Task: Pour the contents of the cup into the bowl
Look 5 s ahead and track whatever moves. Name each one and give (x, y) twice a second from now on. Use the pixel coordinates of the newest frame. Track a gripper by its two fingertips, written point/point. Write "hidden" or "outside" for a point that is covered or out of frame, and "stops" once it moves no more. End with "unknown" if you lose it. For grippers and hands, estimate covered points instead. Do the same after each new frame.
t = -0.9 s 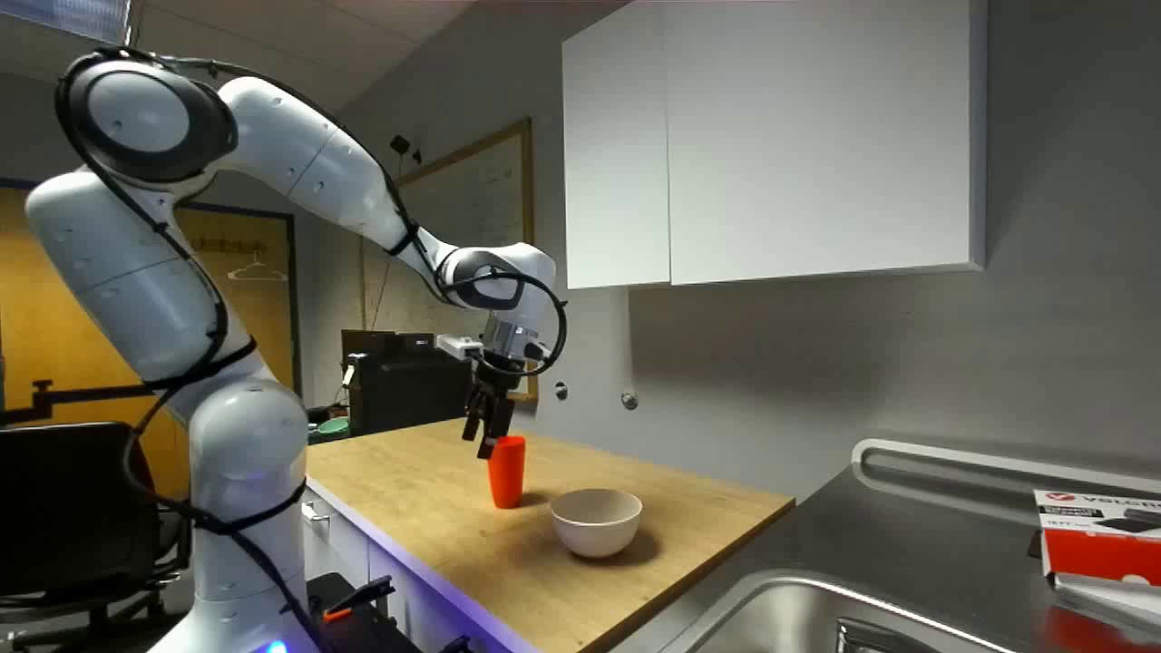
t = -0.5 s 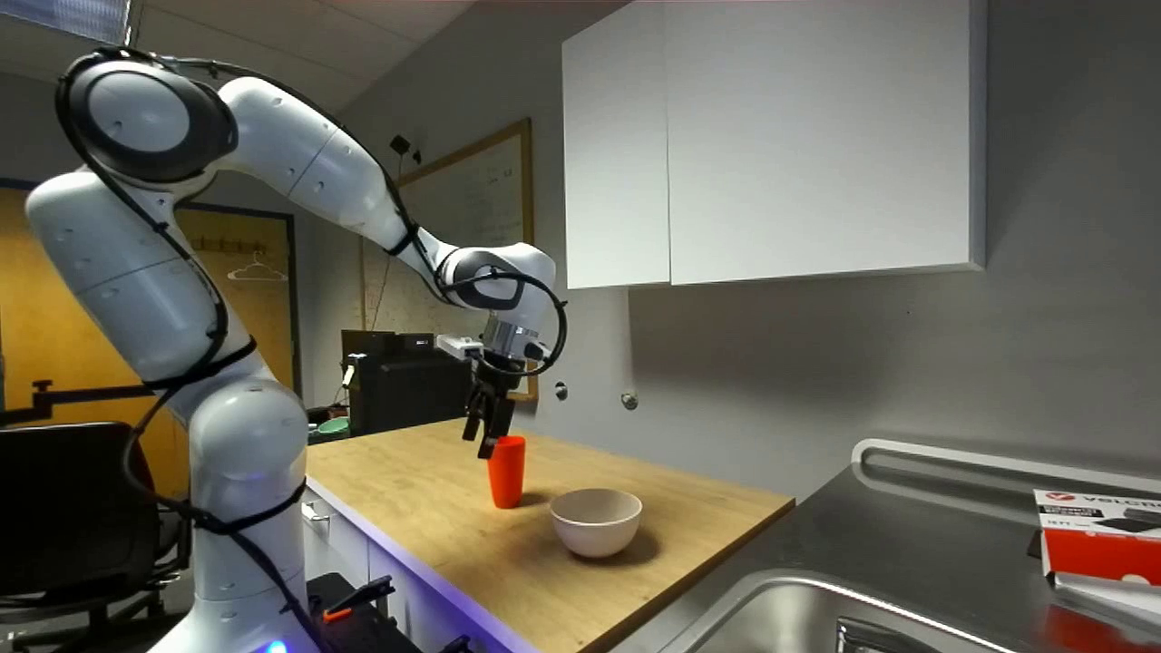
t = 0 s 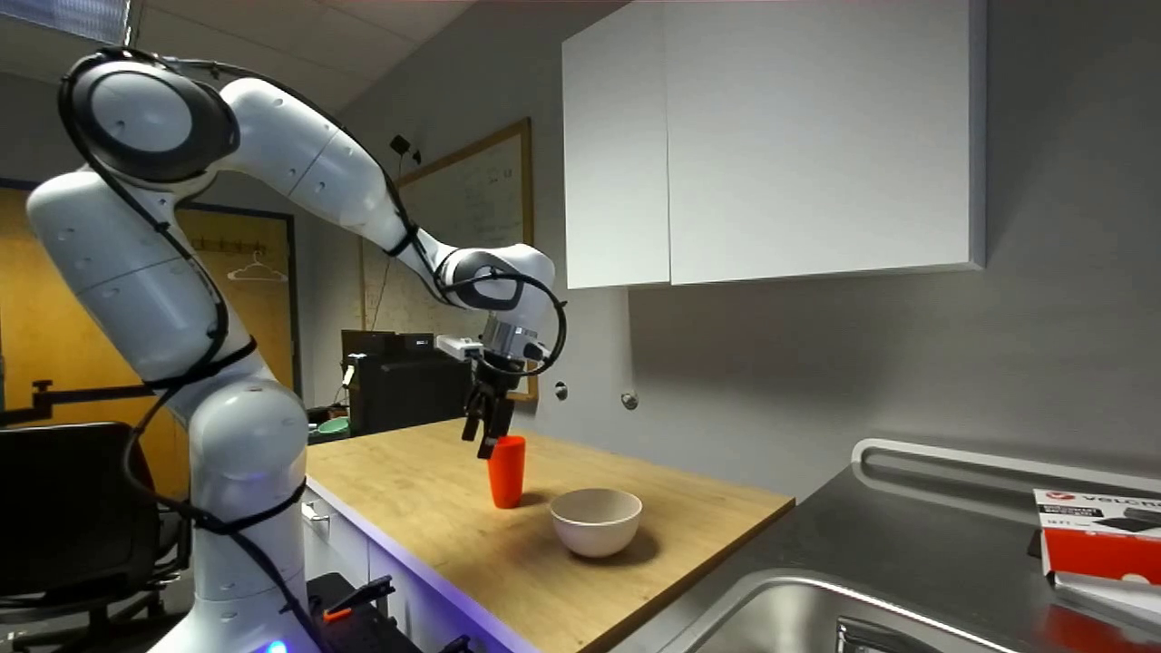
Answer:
red plastic cup: (506, 470) (506, 470) (506, 470) (506, 470) (506, 470) (506, 470) (506, 470) (513, 467) (534, 456) (554, 451) (571, 453)
gripper: (483, 457)/(468, 440) (487, 454)/(469, 437) (488, 450)/(467, 435) (489, 441)/(466, 432) (491, 427)/(466, 422) (495, 439)/(469, 434) (504, 455)/(486, 449) (503, 456)/(500, 455) (523, 442)/(521, 442) (550, 431)/(548, 430) (564, 437)/(563, 435)

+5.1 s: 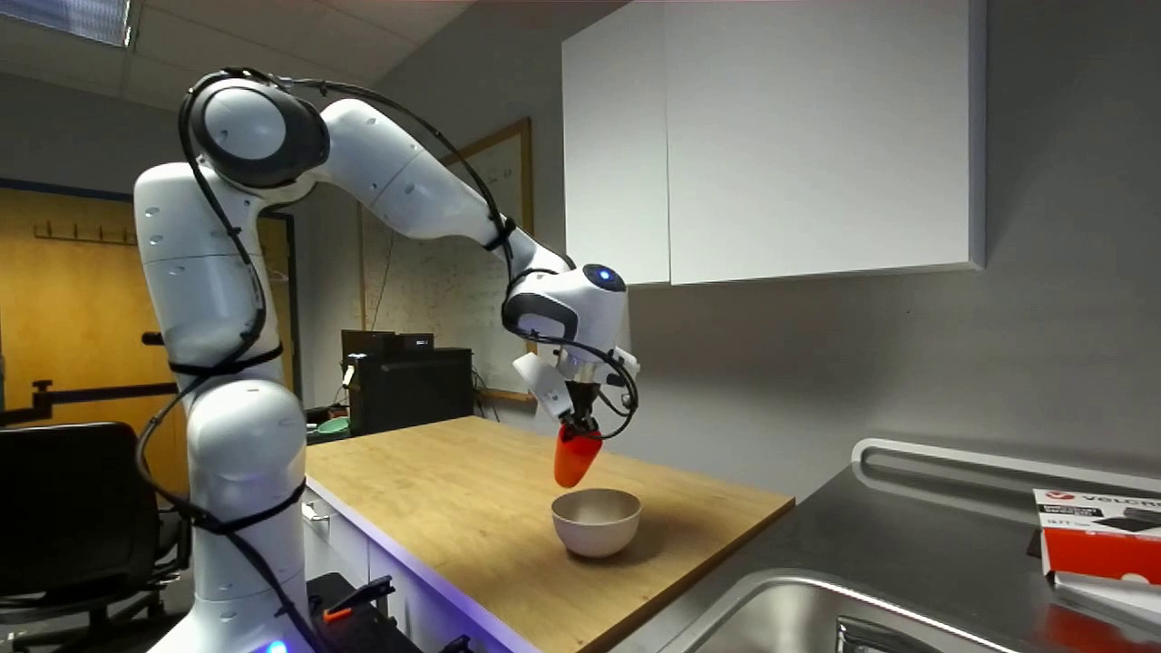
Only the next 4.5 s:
red plastic cup: (575, 453) (573, 449) (570, 437) hidden (561, 423) stops
gripper: (565, 439)/(564, 437) (561, 434)/(559, 432) (550, 424)/(549, 422) (549, 419)/(548, 417) (556, 412)/(555, 410) (559, 405)/(558, 403) (561, 407)/(561, 405) stops

